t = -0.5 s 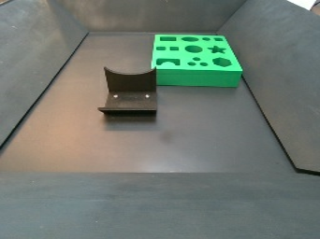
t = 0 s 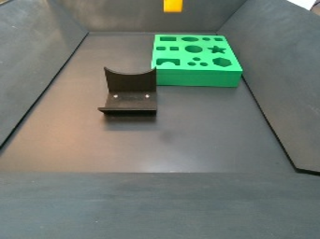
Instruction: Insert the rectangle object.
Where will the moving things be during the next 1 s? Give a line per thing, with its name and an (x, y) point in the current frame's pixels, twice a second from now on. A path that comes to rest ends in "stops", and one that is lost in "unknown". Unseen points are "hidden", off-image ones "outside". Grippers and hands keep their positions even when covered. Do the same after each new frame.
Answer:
yellow rectangular block: (173, 5) (170, 15) (168, 19)

